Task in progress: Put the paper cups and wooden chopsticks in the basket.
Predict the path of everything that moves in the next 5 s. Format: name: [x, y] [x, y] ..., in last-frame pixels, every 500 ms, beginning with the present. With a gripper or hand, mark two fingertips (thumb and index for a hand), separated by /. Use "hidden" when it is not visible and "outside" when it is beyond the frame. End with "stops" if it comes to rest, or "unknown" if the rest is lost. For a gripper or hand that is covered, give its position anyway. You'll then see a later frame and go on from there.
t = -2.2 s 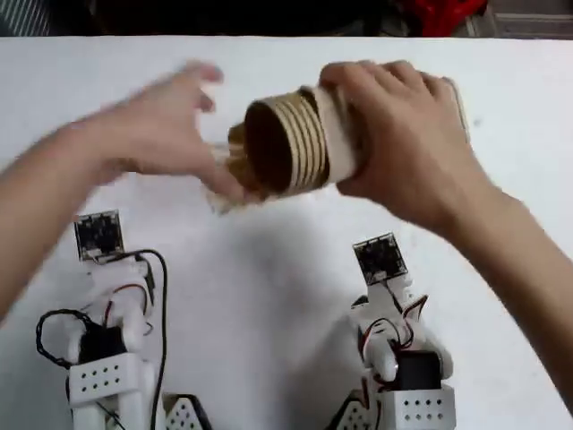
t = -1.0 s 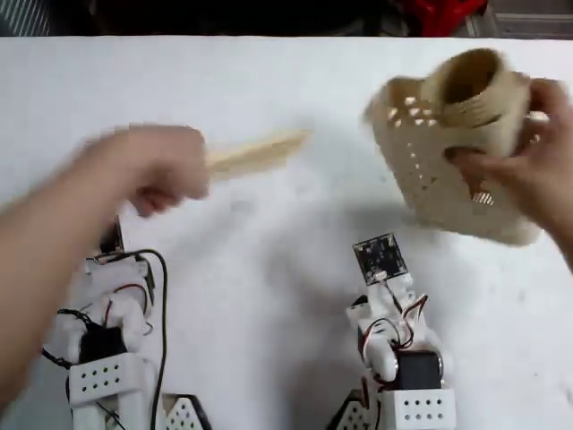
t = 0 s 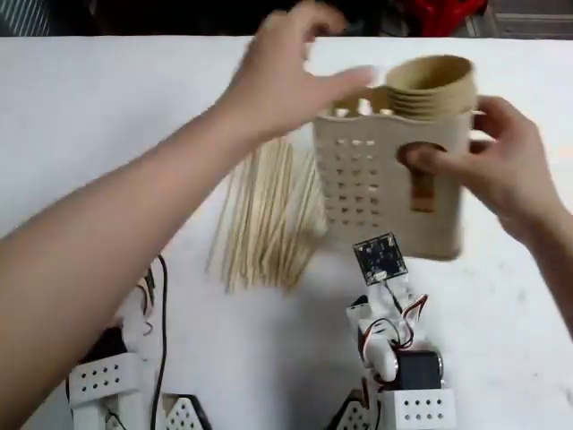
beige plastic basket: [392, 175] [406, 183] [430, 200] [428, 205] [429, 205] [407, 199] [376, 190] stops
brown paper cup: [428, 154] [336, 70] [303, 74] [340, 113] [471, 185] [508, 215] [462, 193] [468, 193] [475, 193] stops
brown paper cup: [428, 148] [332, 66] [297, 71] [314, 103] [258, 125] [204, 154] [187, 172] [186, 170] [185, 168] [187, 164] [188, 162]
brown paper cup: [429, 142] [329, 62] [292, 69] [308, 101] [252, 122] [198, 150] [174, 165] [133, 154] [93, 142] [143, 189] [181, 213]
brown paper cup: [429, 134] [325, 58] [286, 66] [302, 98] [247, 120] [193, 147] [169, 162] [127, 152] [85, 143] [128, 184] [155, 209]
brown paper cup: [430, 122] [322, 53] [281, 63] [297, 95] [241, 117] [188, 144] [164, 159] [121, 151] [78, 143] [122, 183] [150, 207]
hand on the left: [373, 75]/[344, 23] [300, 43]/[286, 35] [250, 52]/[233, 52] [271, 88]/[250, 88] [219, 102]/[201, 97] [179, 122]/[166, 115] [169, 138]/[156, 132] [121, 134]/[111, 119] [72, 131]/[65, 106] [106, 165]/[108, 143] [128, 185]/[126, 172]
hand on the right: [407, 157]/[475, 102] [433, 155]/[484, 139] [477, 145]/[507, 147] [411, 136]/[438, 111] [465, 210]/[500, 188] [494, 245]/[538, 222] [449, 233]/[497, 195] [466, 259]/[505, 222] [484, 285]/[512, 249] [487, 290]/[513, 255] [486, 289]/[512, 256]

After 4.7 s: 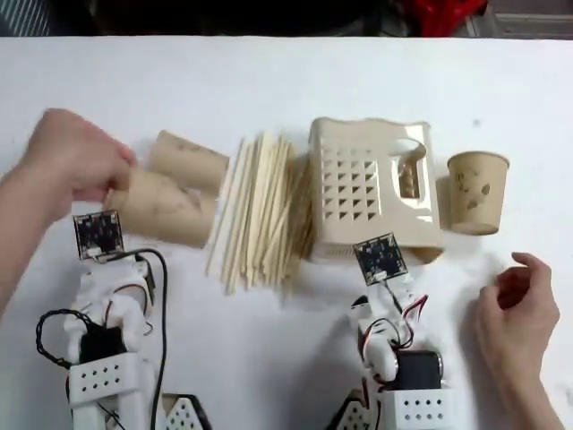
brown paper cup: [476, 193] [476, 193] [476, 193] [489, 209] [501, 216] [502, 216] [500, 218] [495, 211] [492, 204] stops
brown paper cup: [172, 213] [184, 212] stops
brown paper cup: [154, 205] [163, 200] [200, 154] [287, 158] [416, 183] [481, 181] [499, 168] [488, 157] [475, 154] stops
brown paper cup: [149, 203] [157, 199] [192, 152] [277, 156] [398, 179] [463, 201] [489, 230] [477, 246] [464, 258] [473, 270] [489, 274]
hand on the left: [127, 182]/[134, 163] [134, 175]/[131, 164] [157, 122]/[167, 110] [244, 122]/[254, 108] [373, 150]/[381, 130] [441, 171]/[450, 149] [468, 191]/[480, 171] [459, 205]/[473, 184] [448, 217]/[461, 195] [437, 216]/[446, 190] [350, 170]/[341, 110]
hand on the right: [487, 289]/[513, 255] [489, 279]/[514, 249] [504, 231]/[523, 215] [514, 221]/[509, 196] [497, 225]/[492, 168] [510, 218]/[514, 162] [553, 209]/[555, 177] [514, 175]/[519, 154] [492, 182]/[487, 138] [525, 232]/[507, 159] [527, 247]/[534, 215]

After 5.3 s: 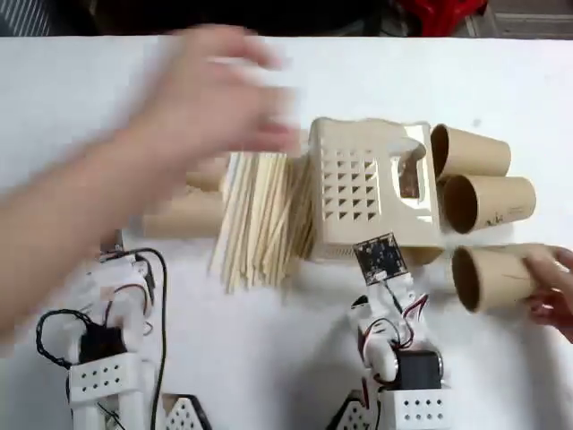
brown paper cup: [500, 277] [502, 260] [503, 261] [504, 267] [506, 274] stops

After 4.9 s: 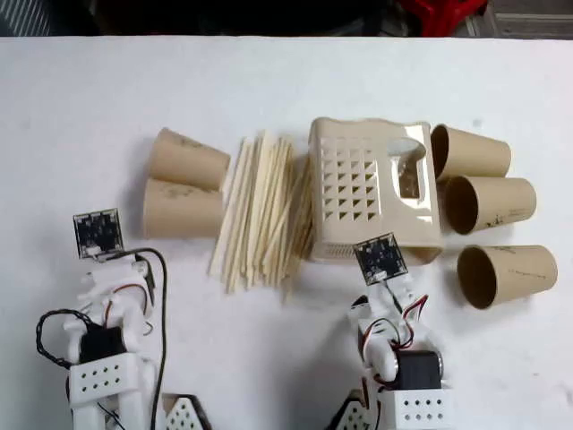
beige plastic basket: [376, 190] [376, 190] [376, 190] [376, 190] [376, 190] [376, 190] [375, 190] [375, 191] [379, 143] [374, 130] [356, 176]
right gripper: [360, 302]/[369, 298] [360, 302]/[369, 298] [368, 288]/[383, 282] [387, 244]/[415, 230] [398, 170]/[432, 159] [409, 163]/[438, 159] [411, 161]/[436, 157] [413, 159]/[434, 155] [429, 119]/[449, 117] [431, 108]/[452, 101] [413, 142]/[434, 125]

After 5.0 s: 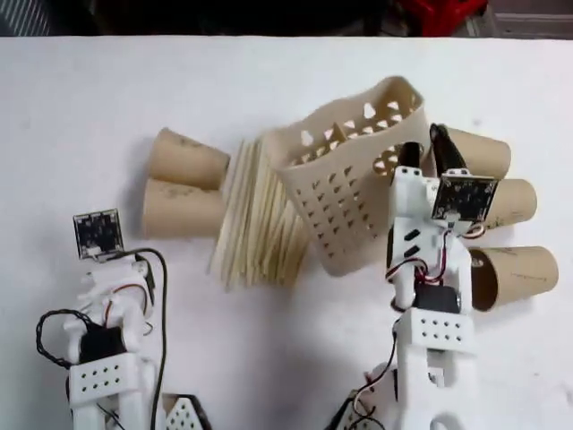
beige plastic basket: [356, 176] [356, 196] [369, 214] [370, 234] [367, 244] [372, 244] [368, 236] [355, 213] [361, 214] [347, 227] [345, 214]
right gripper: [413, 142]/[434, 125] [415, 164]/[436, 154] [424, 199]/[451, 194] [415, 231]/[447, 226] [414, 248]/[447, 243] [423, 250]/[454, 245] [425, 235]/[454, 232] [421, 188]/[440, 189] [431, 189]/[446, 191] [414, 202]/[431, 205] [407, 189]/[427, 183]

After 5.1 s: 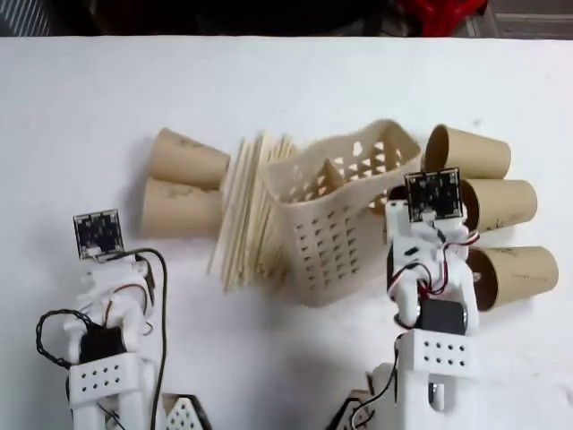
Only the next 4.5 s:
beige plastic basket: [345, 211] [348, 198] [345, 198] [345, 202] [345, 202] [347, 194] [349, 172] [350, 165] [354, 169] [354, 169]
left gripper: [133, 279]/[141, 278] [115, 252]/[127, 251] [61, 171]/[84, 172] [174, 133]/[234, 146] [274, 124]/[319, 148] [300, 147]/[322, 164] [312, 148]/[322, 159] [315, 147]/[326, 155] [316, 145]/[341, 158] [227, 100]/[284, 104]
right gripper: [406, 185]/[426, 177] [411, 168]/[429, 154] [405, 165]/[420, 150] [406, 171]/[422, 158] [407, 172]/[423, 159] [411, 178]/[429, 171] [412, 196]/[431, 192] [405, 232]/[422, 227] [398, 262]/[413, 257] [397, 264]/[412, 259]

